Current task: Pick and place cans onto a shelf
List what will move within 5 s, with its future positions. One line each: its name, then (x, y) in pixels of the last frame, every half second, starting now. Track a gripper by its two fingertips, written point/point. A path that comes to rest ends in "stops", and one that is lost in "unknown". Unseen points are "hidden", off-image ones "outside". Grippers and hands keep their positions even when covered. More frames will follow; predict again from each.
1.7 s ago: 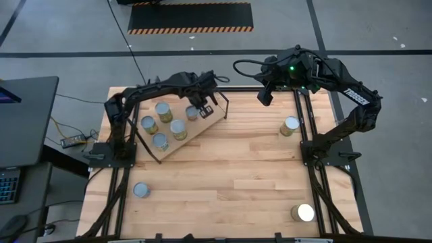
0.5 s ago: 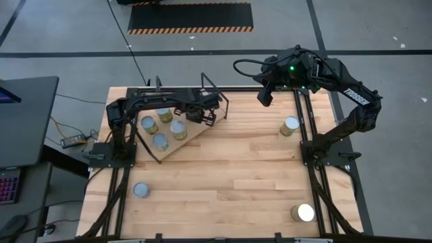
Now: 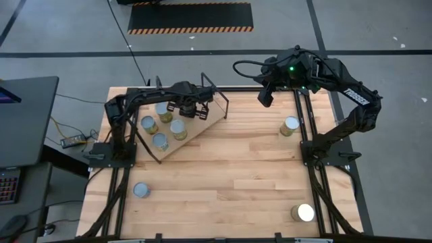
robot's left gripper: (188, 115)/(189, 115) (185, 113)/(186, 113) (203, 112)/(203, 112) (194, 108)/(194, 108) (190, 110)/(190, 110) (191, 108)/(191, 108) (189, 114)/(189, 114) (171, 157)/(172, 161) (143, 192)/(151, 213) (133, 191)/(140, 209) (136, 184)/(147, 198)
robot's right gripper: (254, 80)/(254, 79) (254, 81)/(254, 81) (253, 80)/(253, 80) (253, 80)/(253, 80) (253, 80)/(253, 80) (253, 80)/(253, 80) (251, 85)/(251, 85) (243, 105)/(243, 104) (239, 126)/(239, 126) (236, 123)/(236, 122) (235, 111)/(236, 111)

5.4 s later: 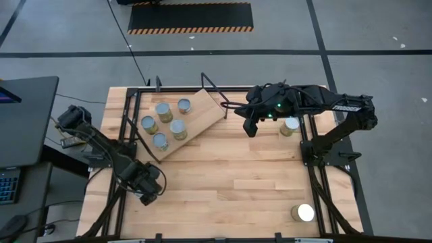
small can with pink and blue label: (142, 190) (142, 190) hidden (183, 170) (192, 143) (203, 107) (192, 112) (192, 118) (194, 118) stops
robot's left gripper: (138, 184)/(147, 198) (134, 183)/(144, 196) (134, 186)/(141, 197) (156, 189)/(161, 201) (197, 121)/(204, 130) (191, 102)/(199, 111) (188, 109)/(196, 118) (187, 114)/(194, 123) (192, 113)/(199, 122) (191, 116)/(198, 124) (189, 116)/(199, 126)
robot's right gripper: (235, 112)/(235, 111) (235, 118)/(235, 118) (235, 120)/(235, 120) (237, 101)/(237, 101) (253, 78)/(253, 77) (257, 78)/(257, 78) (252, 81)/(252, 80) (248, 83)/(249, 83) stops

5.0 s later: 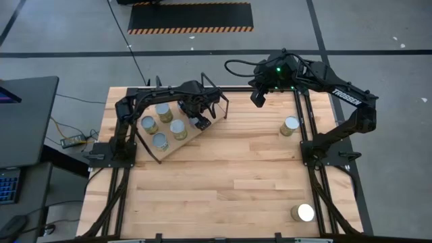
tall can with green label: (290, 126) (290, 126) (290, 126) (290, 126) (290, 126) (288, 126) (280, 126) (274, 128) (272, 130) (272, 130) (267, 127)
robot's left gripper: (189, 116)/(199, 126) (188, 114)/(198, 124) (201, 98)/(210, 110) (186, 75)/(194, 90) (184, 87)/(191, 103) (171, 101)/(176, 118) (156, 93)/(163, 110) (156, 92)/(163, 109) (155, 91)/(163, 108) (156, 90)/(163, 108) (153, 86)/(161, 104)
robot's right gripper: (249, 84)/(249, 84) (249, 84)/(249, 84) (261, 96)/(264, 91) (275, 119)/(285, 107) (279, 122)/(294, 114) (283, 127)/(298, 122) (275, 121)/(290, 117) (270, 119)/(285, 117) (267, 124)/(282, 121) (265, 128)/(280, 125) (265, 131)/(278, 129)

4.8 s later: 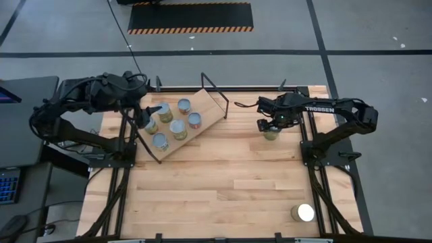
tall can with green label: (273, 130) (258, 123) (242, 119) (226, 115) (211, 111) (212, 113) (212, 113) hidden (207, 108) stops
robot's left gripper: (155, 89)/(162, 107) (155, 90)/(161, 109) (154, 87)/(161, 105) (155, 90)/(160, 109) (155, 86)/(160, 105) (154, 84)/(160, 103) (144, 84)/(151, 103) (142, 87)/(148, 104) (149, 84)/(156, 99) (172, 96)/(177, 110) (202, 101)/(205, 110)
robot's right gripper: (267, 130)/(281, 128) (254, 124)/(267, 122) (218, 115)/(231, 111) (207, 114)/(220, 110) (206, 112)/(220, 110) (204, 105)/(219, 103) (215, 115)/(224, 103) (219, 122)/(223, 119) (208, 112)/(209, 111) (242, 78)/(243, 77) (262, 83)/(263, 82)

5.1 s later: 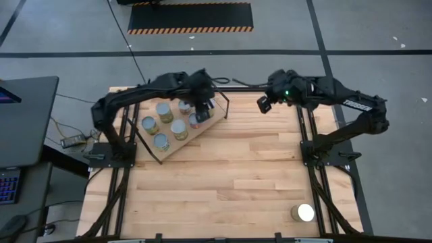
tall can with green label: (207, 108) (207, 108) (204, 103) (203, 101) (203, 100) (203, 99) (201, 98) (202, 96) (202, 96) (201, 95) hidden
robot's left gripper: (206, 102)/(208, 109) (208, 103)/(208, 103) (204, 98)/(204, 98) (202, 91)/(202, 91) (202, 93)/(202, 93) (201, 92)/(201, 92) (199, 86)/(199, 86) (201, 92)/(201, 92) (201, 92)/(201, 92) (202, 89)/(202, 90) (208, 93)/(208, 93)
robot's right gripper: (263, 88)/(264, 88) (260, 97)/(261, 96) (257, 98)/(258, 97) (255, 99)/(256, 99) (254, 99)/(255, 99) (253, 100)/(254, 99) (253, 101)/(253, 100) (252, 105)/(253, 104) (252, 107)/(252, 106) (252, 108)/(253, 107) (251, 126)/(252, 120)

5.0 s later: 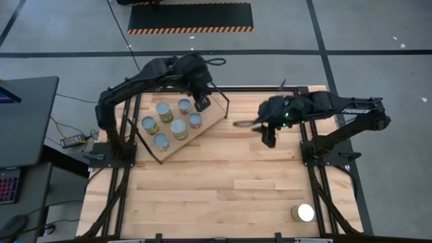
robot's left gripper: (208, 94)/(208, 94) (205, 111)/(205, 111) (209, 142)/(209, 143) (206, 192)/(206, 192) (208, 202)/(208, 202) (214, 188)/(214, 188) (215, 185)/(216, 186) (216, 185)/(216, 185) (216, 185)/(216, 185) (216, 184)/(216, 185) (211, 184)/(211, 184)
robot's right gripper: (251, 128)/(253, 122) (280, 183)/(278, 166) (307, 223)/(305, 202) (312, 237)/(312, 215) (307, 230)/(308, 209) (310, 228)/(310, 207) (311, 225)/(310, 203) (310, 224)/(308, 203) (310, 220)/(308, 199) (307, 219)/(304, 199) (302, 213)/(300, 197)

